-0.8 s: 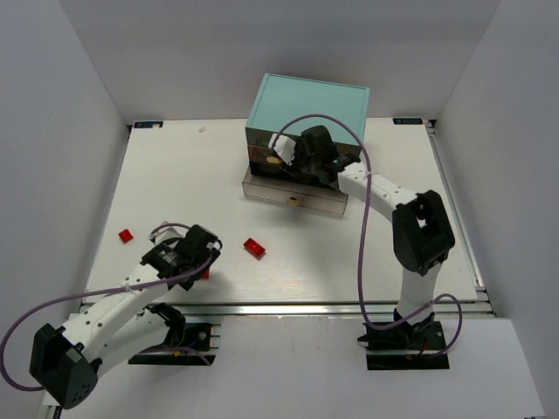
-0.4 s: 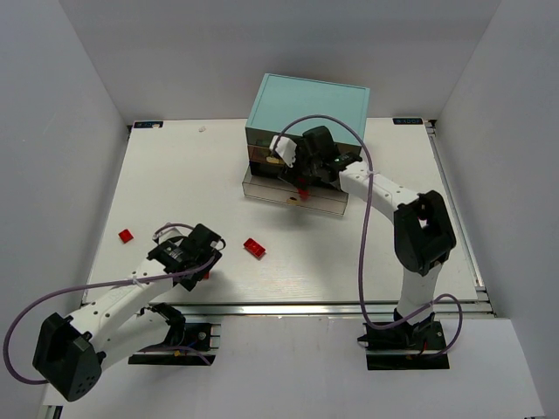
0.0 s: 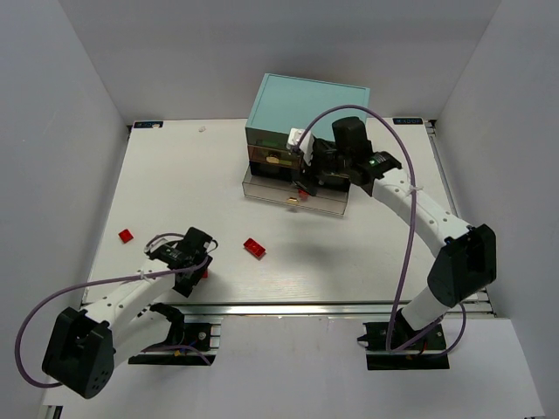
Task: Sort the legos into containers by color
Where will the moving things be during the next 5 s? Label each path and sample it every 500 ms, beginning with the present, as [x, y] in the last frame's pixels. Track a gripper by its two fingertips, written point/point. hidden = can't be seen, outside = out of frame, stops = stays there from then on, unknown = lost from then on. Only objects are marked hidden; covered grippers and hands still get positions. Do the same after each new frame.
red rectangular lego brick: [204, 271] [204, 269] [232, 203] [258, 174] [274, 184] [277, 186] [279, 188] stops
red rectangular lego brick: [254, 248] [254, 248] [254, 248] [254, 248] [254, 248] [254, 248] [256, 247] hidden hidden hidden [305, 186]
robot's left gripper: [190, 286]/[204, 265] [196, 270]/[201, 261] [227, 200]/[233, 193] [254, 172]/[259, 165] [256, 168]/[266, 155] [197, 174]/[204, 167] [166, 226]/[180, 212] [154, 243]/[172, 227] [145, 247]/[165, 227] [131, 251]/[152, 231] [122, 253]/[141, 235]
robot's right gripper: [290, 185]/[297, 158] [294, 202]/[299, 176] [306, 185]/[306, 185] [311, 179]/[311, 179] [299, 217]/[304, 191] [262, 242]/[265, 223] [250, 260]/[259, 239] [258, 247]/[261, 238] [290, 176]/[295, 168] [292, 182]/[300, 165] [294, 167]/[302, 151]

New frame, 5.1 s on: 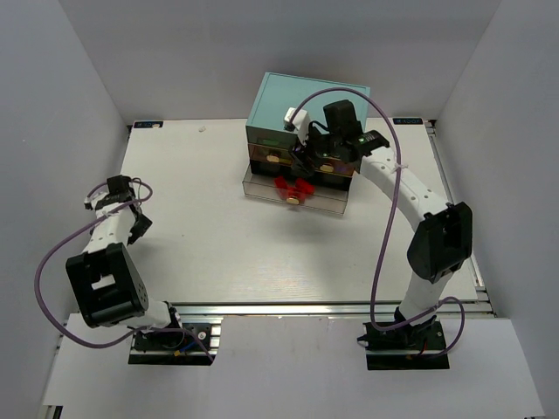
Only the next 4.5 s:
small red square lego brick: hidden [128, 235] [151, 224] [194, 204] [238, 183] [257, 166] [273, 180] [273, 178] hidden hidden
wide clear drawer with gold knob: [295, 192] [295, 192] [295, 192] [295, 192] [295, 192] [295, 192] [295, 192] [296, 189] [300, 174] [300, 174]
robot's left gripper: [120, 254]/[138, 236] [118, 252]/[136, 237] [121, 236]/[129, 229] [164, 205]/[171, 199] [237, 178]/[241, 172] [254, 167]/[261, 159] [254, 159]/[254, 159] [211, 189]/[225, 178] [202, 208]/[218, 195] [203, 211]/[222, 198]
robot's right gripper: [292, 166]/[300, 151] [293, 177]/[300, 163] [294, 177]/[301, 162] [296, 175]/[305, 160] [299, 173]/[308, 159] [303, 176]/[313, 159] [305, 191]/[305, 191] [306, 202]/[306, 202] [315, 181]/[315, 181] [301, 194]/[307, 180]

